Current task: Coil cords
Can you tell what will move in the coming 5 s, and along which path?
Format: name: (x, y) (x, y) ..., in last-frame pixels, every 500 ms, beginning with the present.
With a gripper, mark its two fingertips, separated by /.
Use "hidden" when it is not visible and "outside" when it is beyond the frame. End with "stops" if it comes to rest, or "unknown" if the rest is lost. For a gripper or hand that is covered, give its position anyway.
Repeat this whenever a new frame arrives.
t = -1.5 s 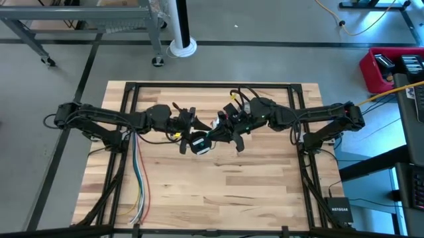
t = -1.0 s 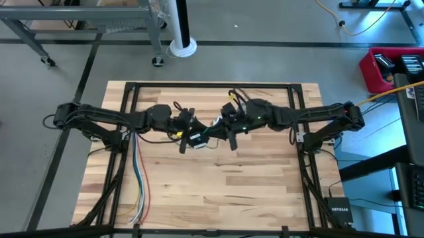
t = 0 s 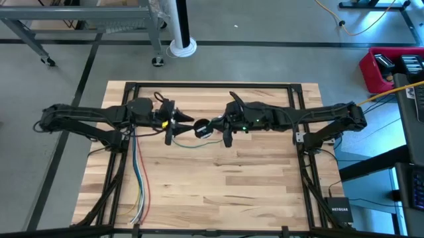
black wire spool: (203, 128) (202, 127) (202, 125) (202, 124) (201, 122) (199, 118) (191, 116) (192, 130) (197, 136) stops
robot's left gripper: (194, 123)/(194, 129) (185, 118)/(185, 125) (192, 124)/(192, 131) (194, 121)/(194, 128) (194, 124)/(194, 125) (192, 117)/(192, 117) (185, 116)/(185, 116) (185, 136)/(185, 136) (191, 140)/(191, 141) stops
robot's right gripper: (208, 121)/(208, 121) (210, 119)/(210, 119) (209, 122)/(209, 122) (207, 123)/(207, 123) (207, 123)/(207, 123) (209, 125)/(209, 124) (211, 124)/(212, 123) (208, 127)/(208, 126) (204, 130)/(204, 129) stops

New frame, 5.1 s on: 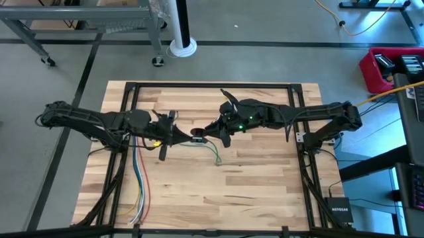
black wire spool: (198, 136) (197, 132) (196, 128) (195, 121) (194, 117) (193, 112) (193, 110) (193, 110) (194, 113) (196, 121) (197, 123)
green cord: (201, 145) (200, 144) (198, 142) (197, 140) (197, 137) (197, 135) (197, 134) (197, 136) (192, 136) (185, 134) (182, 132)
robot's left gripper: (192, 139)/(192, 139) (192, 138)/(192, 138) (187, 127)/(187, 127) (177, 114)/(177, 114) (184, 131)/(184, 131) (194, 136)/(195, 142) (203, 138)/(203, 144) (204, 140)/(204, 141) (196, 134)/(196, 135) (182, 123)/(182, 123) (183, 117)/(183, 117)
robot's right gripper: (204, 133)/(205, 129) (203, 132)/(203, 131) (202, 124)/(202, 124) (201, 120)/(201, 120) (200, 113)/(200, 113) (199, 111)/(199, 111) (199, 108)/(199, 108) (199, 108)/(199, 108) (200, 112)/(200, 112) (201, 120)/(201, 120) (203, 123)/(203, 123)

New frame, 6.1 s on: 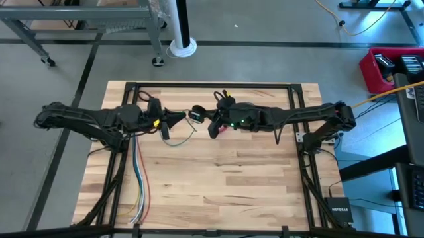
black wire spool: (197, 114) (194, 115) (190, 111) (189, 111) (189, 107) (189, 104) (189, 105) (189, 110) stops
green cord: (182, 130) (188, 133) (192, 134) (192, 134) (191, 134) (188, 134) (186, 136) (188, 137) (193, 138) (195, 139) (196, 140)
robot's left gripper: (186, 115)/(186, 115) (196, 118)/(196, 118) (202, 126)/(202, 126) (201, 128)/(201, 128) (199, 127)/(199, 127) (199, 129)/(199, 131) (198, 136)/(199, 140) (201, 139)/(203, 145) (202, 135)/(203, 141) (206, 129)/(207, 137) (209, 134)/(210, 142)
robot's right gripper: (204, 112)/(204, 112) (201, 114)/(201, 114) (196, 106)/(196, 106) (196, 106)/(196, 106) (196, 106)/(196, 106) (196, 103)/(196, 103) (196, 103)/(196, 103) (195, 107)/(195, 107) (200, 109)/(200, 109) stops

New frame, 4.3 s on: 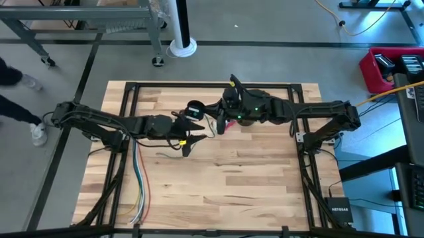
black wire spool: (194, 110) (193, 108) (192, 110) (194, 111) (197, 116) (198, 120) (200, 123) (196, 122) (194, 114) stops
green cord: (195, 138) (195, 139) (197, 141) (197, 142) (190, 144) (183, 137) (183, 132) (187, 130) (193, 135) (195, 139) (197, 143)
robot's left gripper: (204, 129)/(206, 136) (207, 133)/(208, 141) (208, 131)/(210, 139) (207, 134)/(207, 134) (188, 125)/(188, 125) (175, 116)/(175, 117) (176, 110)/(176, 110) (180, 111)/(180, 111) (191, 120)/(191, 120) (199, 128)/(199, 128) (196, 131)/(196, 131)
robot's right gripper: (201, 108)/(201, 108) (200, 106)/(200, 106) (199, 107)/(199, 107) (200, 109)/(200, 109) (203, 114)/(204, 114) (204, 119)/(204, 119) (206, 121)/(206, 121) (203, 118)/(203, 118) (199, 110)/(199, 110) (194, 108)/(194, 108) (200, 106)/(200, 106)

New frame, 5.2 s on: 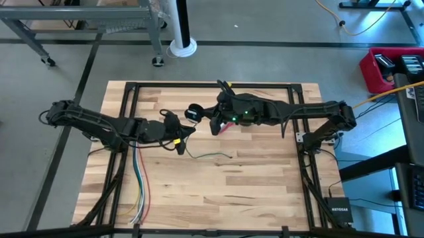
green cord: (197, 144) (198, 144) (199, 145) (203, 141) (208, 138) (209, 137) (207, 136) (206, 136) (206, 135) (204, 138) (193, 138)
robot's left gripper: (195, 130)/(195, 130) (193, 130)/(194, 131) (192, 132)/(194, 136) (186, 135)/(189, 138) (196, 135)/(198, 139) (204, 129)/(207, 134) (206, 126)/(209, 130) (207, 125)/(210, 129) (207, 125)/(210, 129) (206, 127)/(206, 127) (192, 126)/(192, 126)
robot's right gripper: (201, 111)/(201, 111) (201, 116)/(201, 116) (201, 116)/(201, 116) (205, 110)/(205, 110) (205, 104)/(205, 104) (203, 104)/(203, 104) (202, 104)/(202, 104) (201, 103)/(201, 103) (200, 102)/(200, 102) (201, 105)/(201, 105) (205, 111)/(205, 111)

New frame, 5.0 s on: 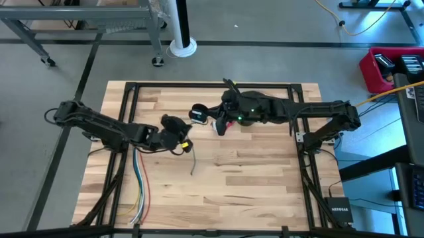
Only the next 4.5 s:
black wire spool: (198, 114) (200, 120) (197, 121) (195, 119) (195, 113) (192, 110) (191, 112) (193, 117) (194, 120) (193, 121)
green cord: (193, 138) (182, 131) (186, 132) (189, 134) (193, 137) (198, 139) (199, 142) (191, 140) (184, 138) (182, 133)
robot's left gripper: (192, 126)/(192, 126) (179, 115)/(179, 115) (180, 111)/(180, 111) (184, 116)/(184, 116) (190, 121)/(190, 121) (201, 126)/(201, 126) (202, 134)/(202, 134) (192, 129)/(192, 129) (183, 121)/(183, 121) (183, 121)/(185, 123)
robot's right gripper: (205, 111)/(205, 111) (206, 118)/(206, 118) (201, 124)/(201, 124) (201, 117)/(201, 117) (202, 110)/(202, 110) (198, 107)/(198, 107) (197, 109)/(197, 109) (200, 115)/(200, 115) (200, 121)/(201, 121) (199, 121)/(199, 121)

